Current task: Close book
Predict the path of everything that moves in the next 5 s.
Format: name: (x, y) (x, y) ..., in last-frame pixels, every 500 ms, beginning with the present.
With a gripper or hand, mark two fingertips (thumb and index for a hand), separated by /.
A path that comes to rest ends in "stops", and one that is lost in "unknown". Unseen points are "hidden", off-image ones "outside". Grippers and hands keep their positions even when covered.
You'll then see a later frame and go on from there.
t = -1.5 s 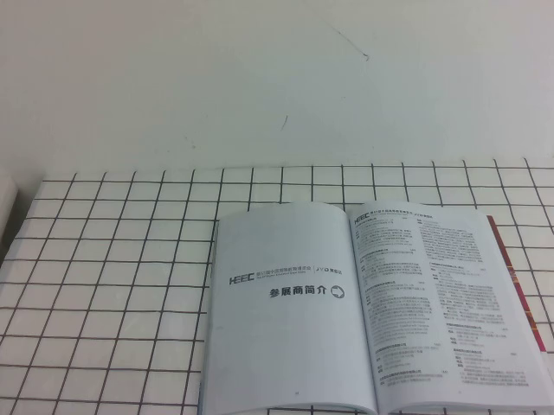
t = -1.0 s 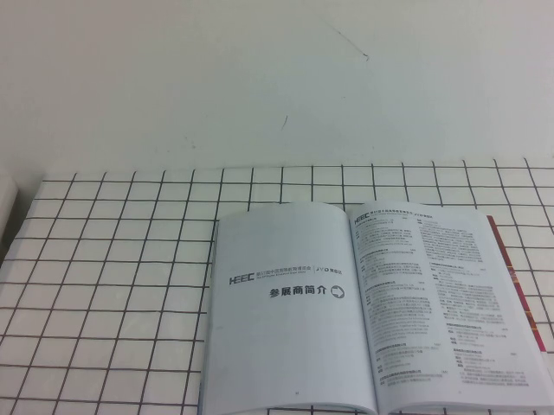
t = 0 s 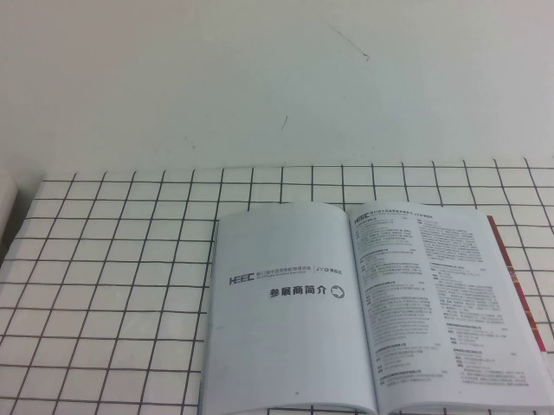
robot's left gripper: outside outside outside outside outside outside (19, 344)/(19, 344) (125, 339)/(125, 339) (185, 312)/(185, 312) (202, 312)/(202, 312) (200, 318)/(200, 318)
robot's right gripper: outside outside outside outside outside outside outside (472, 255)/(472, 255) (420, 260)/(420, 260) (387, 306)/(387, 306) (389, 315)/(389, 315)

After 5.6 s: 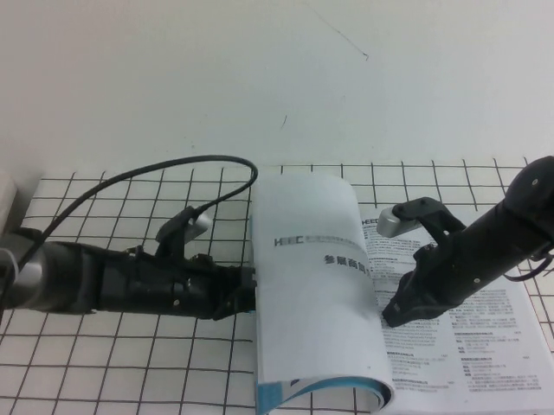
white paperback catalogue book: (386, 300) (400, 289) (443, 302) (452, 313) stops
robot's left gripper: (273, 302)/(273, 302) (349, 223)/(349, 223) (357, 118)/(357, 118) (298, 39)/(298, 39) (106, 97)/(106, 97) (33, 218)/(33, 218) (66, 269)/(66, 269) (66, 269)/(66, 269) (56, 286)/(56, 286) outside outside
robot's right gripper: (392, 317)/(392, 317) (392, 317)/(392, 317) (408, 245)/(408, 245) (484, 81)/(484, 81) outside outside outside outside outside outside outside

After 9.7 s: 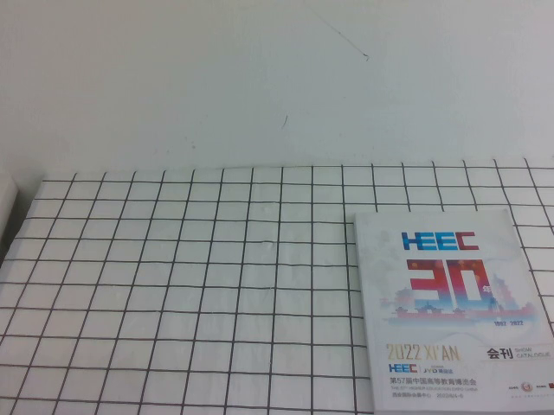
white paperback catalogue book: (452, 313) (452, 313) (452, 313) (451, 313) (451, 313) (450, 313) (449, 313) (443, 303) (388, 302) (355, 306) (355, 305)
human hand: outside outside outside outside (544, 317)/(513, 287) (545, 323)/(514, 285) (544, 327)/(513, 283) (489, 260)/(482, 253) (398, 302)/(379, 284) (386, 354)/(351, 319) outside

